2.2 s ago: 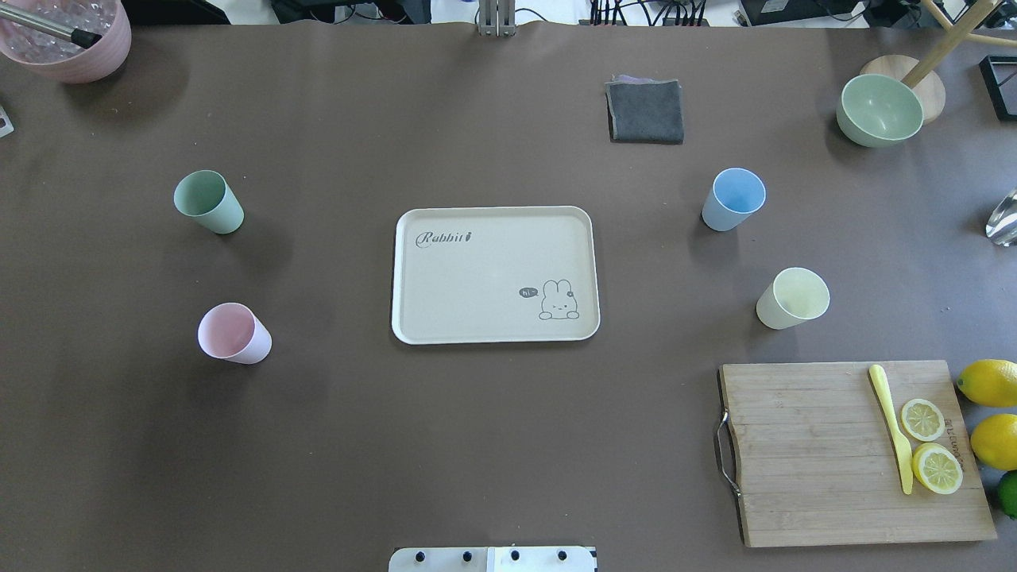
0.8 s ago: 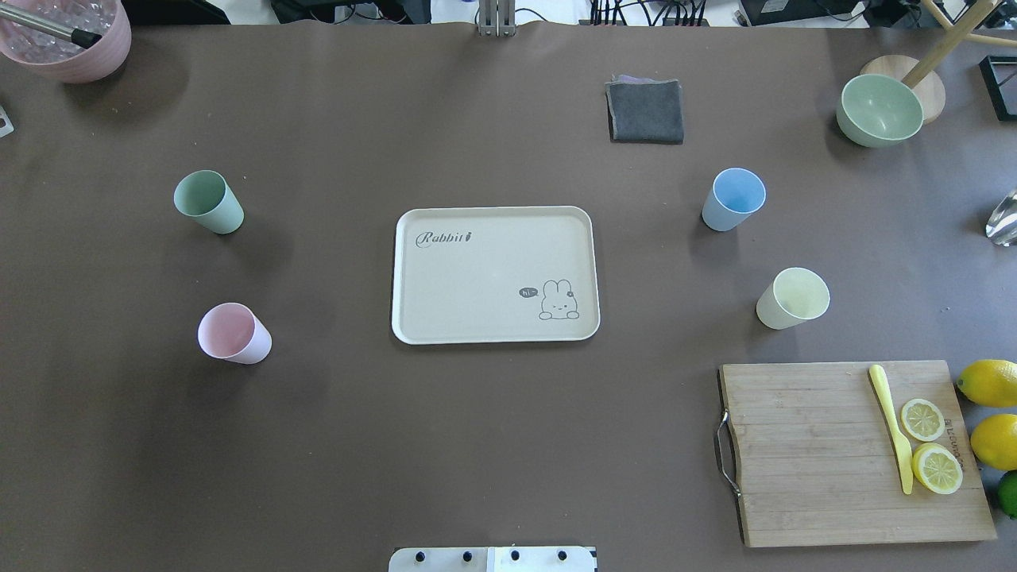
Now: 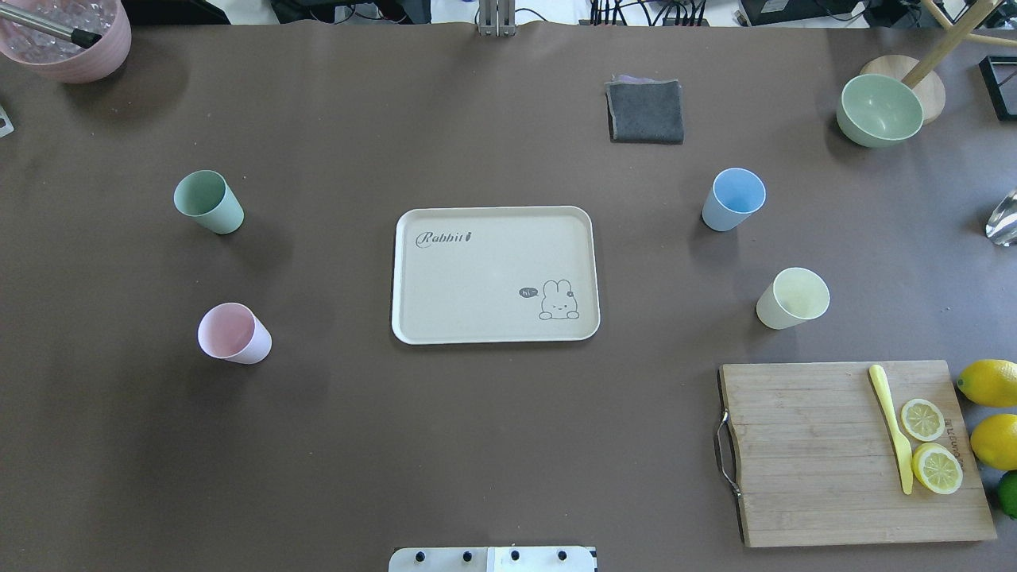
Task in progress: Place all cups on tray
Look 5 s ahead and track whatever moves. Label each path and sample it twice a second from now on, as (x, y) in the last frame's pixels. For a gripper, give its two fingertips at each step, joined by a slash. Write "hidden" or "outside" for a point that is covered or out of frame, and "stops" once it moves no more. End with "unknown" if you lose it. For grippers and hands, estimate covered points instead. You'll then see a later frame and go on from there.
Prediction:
robot's right gripper: outside outside outside outside outside outside outside outside outside (963, 143)/outside (860, 174)/(915, 172)

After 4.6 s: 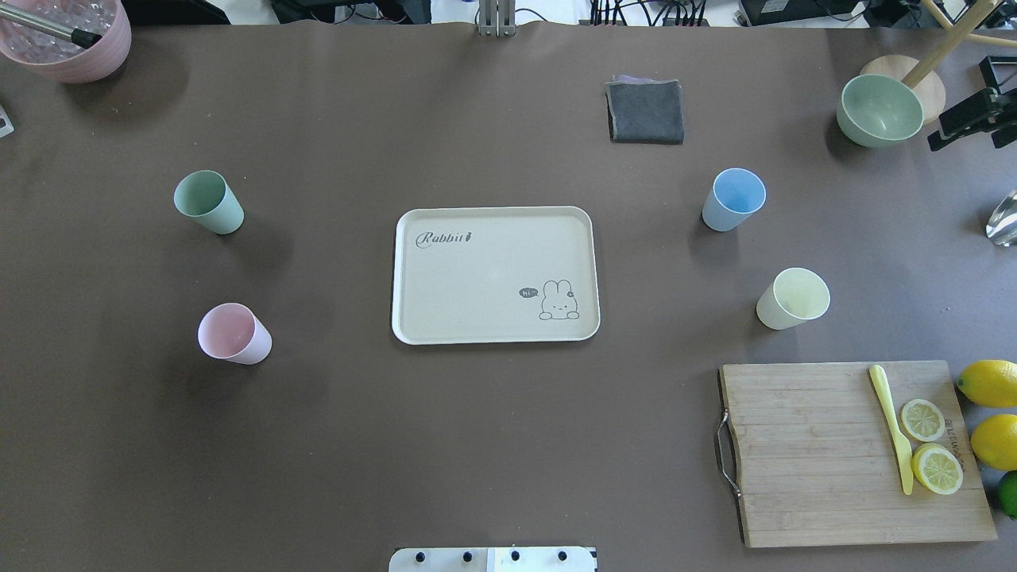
cream cup: (791, 297) (791, 297) (791, 297) (791, 297) (791, 297) (789, 294) (773, 275) (719, 235) (634, 258) (573, 280) (550, 289)
robot's left gripper: outside outside outside outside outside outside outside outside outside/(14, 150) (24, 206)/(81, 199) (44, 217)/(102, 212)
robot's right gripper: (934, 144)/(994, 140) (843, 195)/(897, 192) (797, 258)/(854, 252) (800, 282)/(857, 277) (794, 296)/(848, 290) (804, 299)/(818, 297) (803, 277)/(805, 276) (740, 228)/(742, 228) (644, 250)/(646, 250) (600, 289)/(602, 289) (575, 291)/(577, 291)

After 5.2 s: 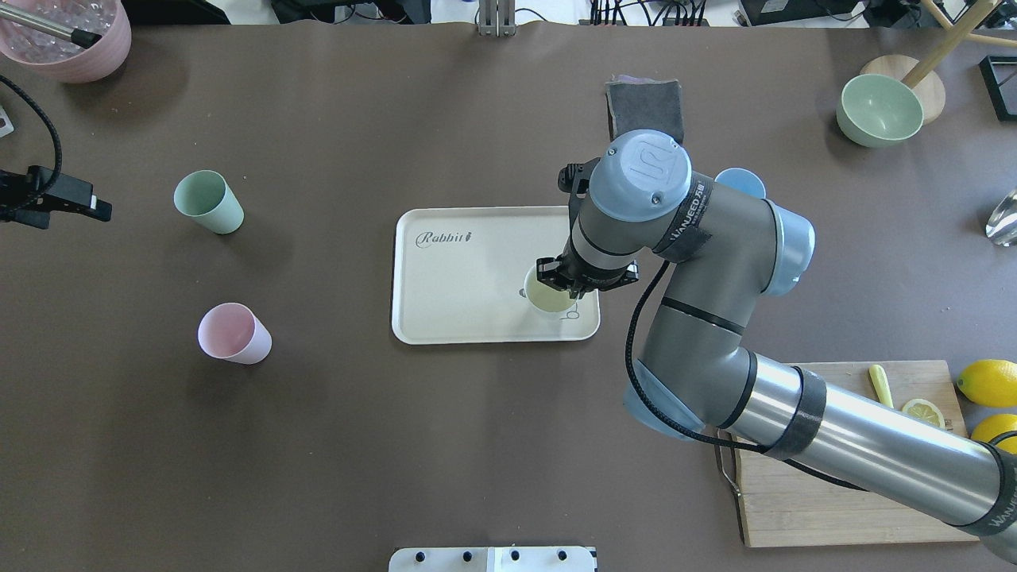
pink cup: (234, 334) (234, 334) (234, 334) (234, 334) (234, 334) (236, 331) (242, 323) (275, 296) (368, 276) (420, 285) (434, 291)
robot's left gripper: (49, 221)/(107, 214) (78, 238)/(137, 233) (104, 262)/(163, 257) (138, 302)/(198, 299) (179, 335)/(235, 333) (190, 339)/(235, 337) (217, 336)/(219, 336) (244, 299)/(246, 299) (344, 278)/(346, 278) (400, 294)/(401, 294) (409, 296)/(410, 296)
robot's right gripper: (575, 290)/(577, 290) (570, 288)/(572, 288) (555, 267)/(593, 270) (563, 229)/(626, 238) (604, 188)/(669, 200) (645, 174)/(711, 185) (704, 178)/(768, 183) (749, 180)/(812, 181) (762, 180)/(825, 181) (768, 178)/(831, 178) (766, 173)/(826, 172)

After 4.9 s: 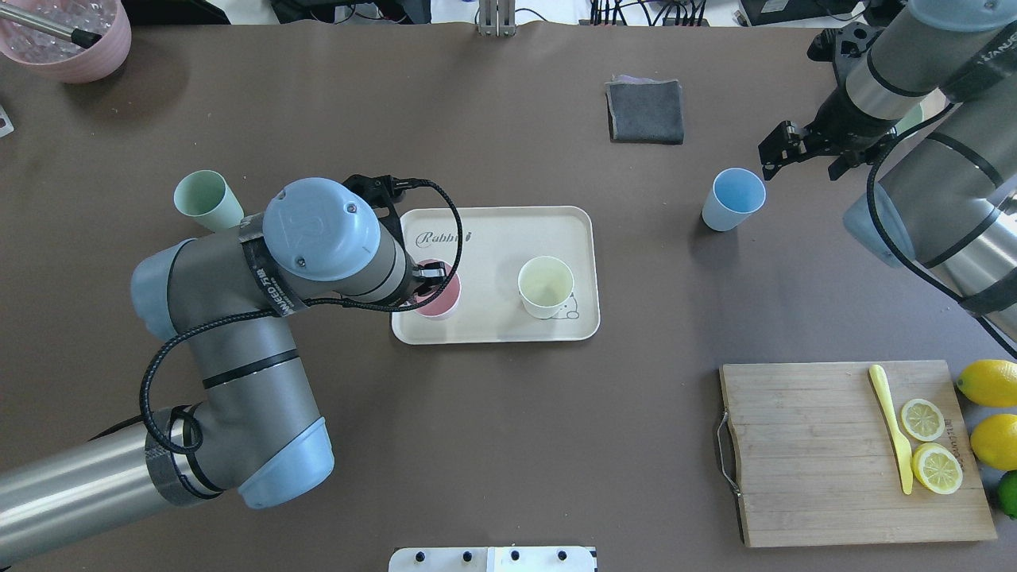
blue cup: (733, 199) (733, 199) (733, 199) (733, 199) (733, 199) (733, 199) (733, 199) (733, 199) (733, 201) (708, 190) (682, 177)
robot's left gripper: (409, 296)/(411, 295) (411, 297)/(413, 297) (420, 293)/(422, 293) (416, 288)/(424, 286) (389, 274)/(435, 266) (368, 253)/(429, 243) (365, 250)/(427, 241) (365, 248)/(426, 239) (355, 232)/(417, 222) (286, 173)/(350, 169) (186, 145)/(250, 150)
robot's right gripper: (768, 175)/(829, 174) (764, 171)/(822, 170) (764, 172)/(822, 172) (763, 174)/(821, 173) (759, 180)/(816, 179) (752, 188)/(810, 185) (748, 194)/(804, 189) (742, 201)/(796, 197) (752, 206)/(769, 204) (731, 190)/(733, 190) (709, 176)/(711, 176)

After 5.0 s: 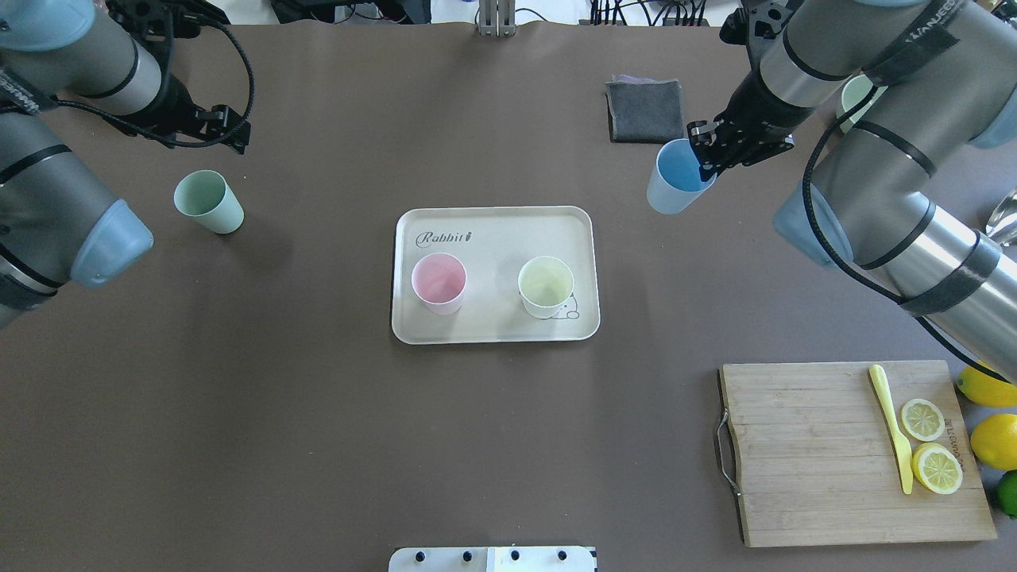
blue cup: (680, 176) (628, 187) (591, 195) (568, 208) (545, 221) stops
green cup: (208, 202) (208, 202) (208, 202) (208, 202) (208, 202) (208, 202) (208, 202) (208, 202) (208, 202) (200, 185) (219, 140)
robot's left gripper: (180, 143)/(244, 149) (142, 126)/(203, 135) (131, 131)/(188, 141) (126, 132)/(183, 142) (127, 132)/(183, 142) (128, 132)/(184, 142) (129, 151)/(184, 161) (133, 173)/(186, 182) (161, 192)/(210, 201) (177, 184)/(187, 185) (177, 132)/(178, 132)
robot's right gripper: (705, 177)/(707, 177) (655, 189)/(657, 189) (615, 194)/(617, 194) (587, 199)/(589, 199) (569, 222)/(571, 222) (563, 209)/(575, 211) (551, 169)/(602, 178) (560, 137)/(619, 150) (571, 116)/(632, 131) (584, 96)/(645, 114) (623, 72)/(688, 89)

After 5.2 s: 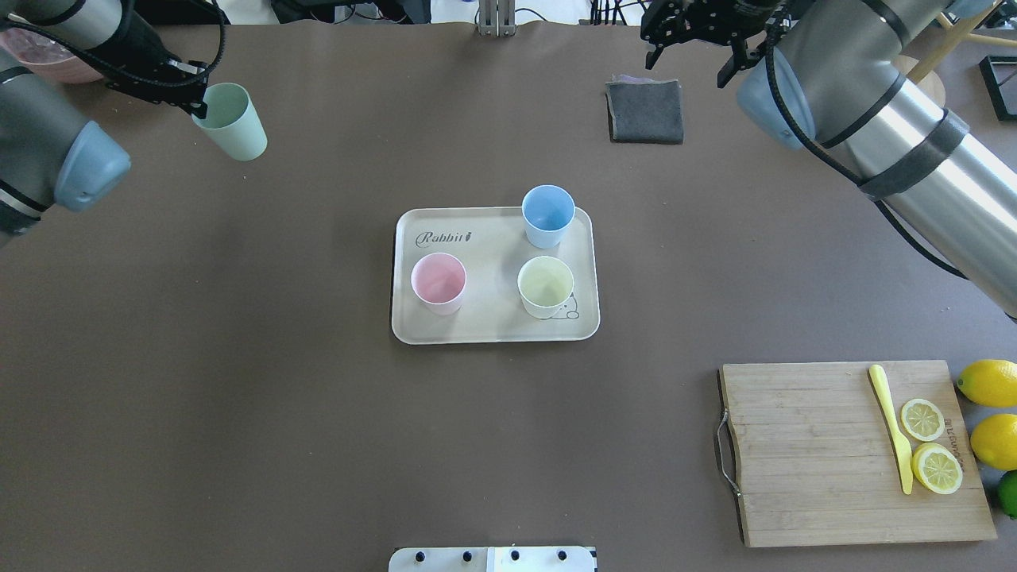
green cup: (229, 121) (341, 153) (438, 215) stops
robot's left gripper: (198, 116)/(200, 116) (331, 155)/(332, 154) (410, 209)/(411, 208) (419, 211)/(421, 211) (415, 212)/(422, 211) (338, 166)/(396, 164) (127, 57)/(197, 64) outside outside outside outside
robot's right gripper: (646, 69)/(712, 85) (730, 73)/(794, 82) (769, 79)/(834, 85) (774, 79)/(839, 85) (773, 80)/(839, 86) (782, 85)/(847, 91) (870, 133)/(934, 132) outside outside outside outside

